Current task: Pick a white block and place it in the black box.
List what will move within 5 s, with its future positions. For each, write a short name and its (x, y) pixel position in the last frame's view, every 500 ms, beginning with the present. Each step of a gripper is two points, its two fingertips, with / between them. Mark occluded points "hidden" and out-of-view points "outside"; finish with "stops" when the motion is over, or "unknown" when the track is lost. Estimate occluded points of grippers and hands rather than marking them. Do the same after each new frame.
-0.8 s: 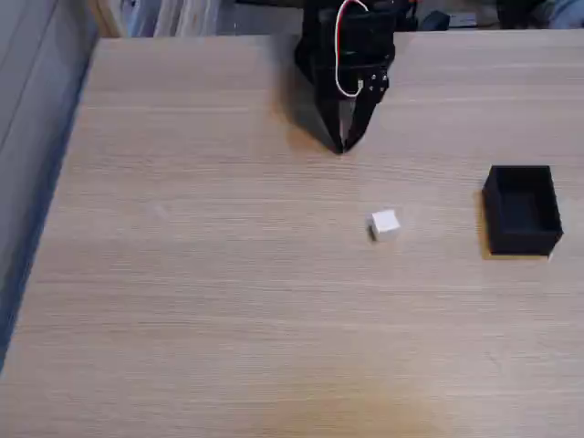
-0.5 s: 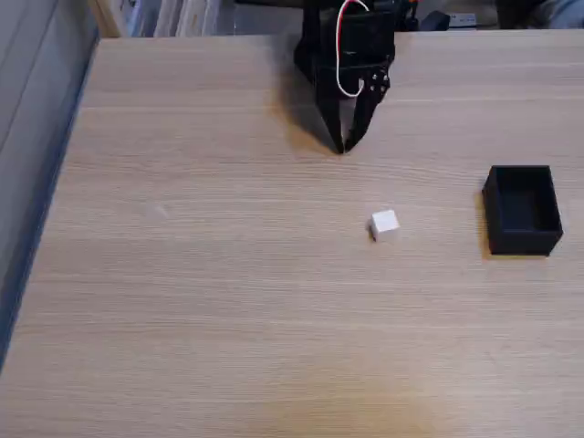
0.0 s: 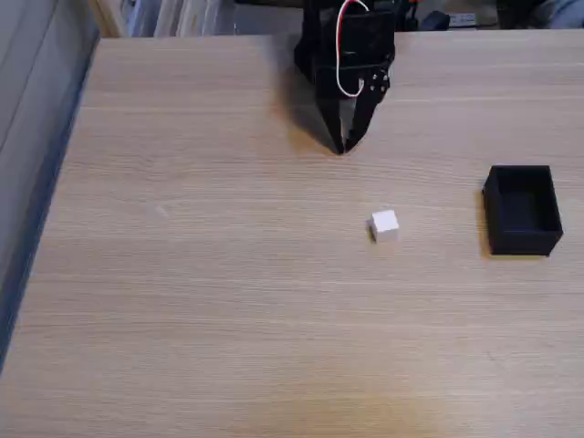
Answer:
white block: (385, 225) (385, 225) (385, 225) (385, 225) (385, 225) (385, 225) (385, 225) (385, 225) (380, 228) (433, 185) (501, 130)
gripper: (346, 149)/(346, 149) (345, 149)/(345, 149) (344, 150)/(344, 150) (353, 143)/(355, 143) (366, 150)/(398, 147) (366, 188)/(404, 184) (366, 211)/(404, 209) (368, 230)/(407, 229) (369, 237)/(386, 236) (385, 217)/(401, 214) (491, 145)/(505, 138)

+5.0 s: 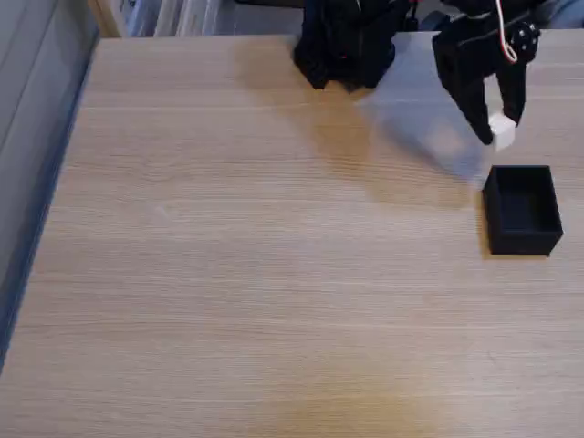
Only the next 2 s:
white block: (501, 130) (509, 162) (516, 194) (514, 208) (511, 209)
gripper: (491, 145)/(505, 138) (539, 171)/(553, 163) (527, 176)/(546, 167) (431, 162)/(431, 162) (358, 142)/(358, 142)

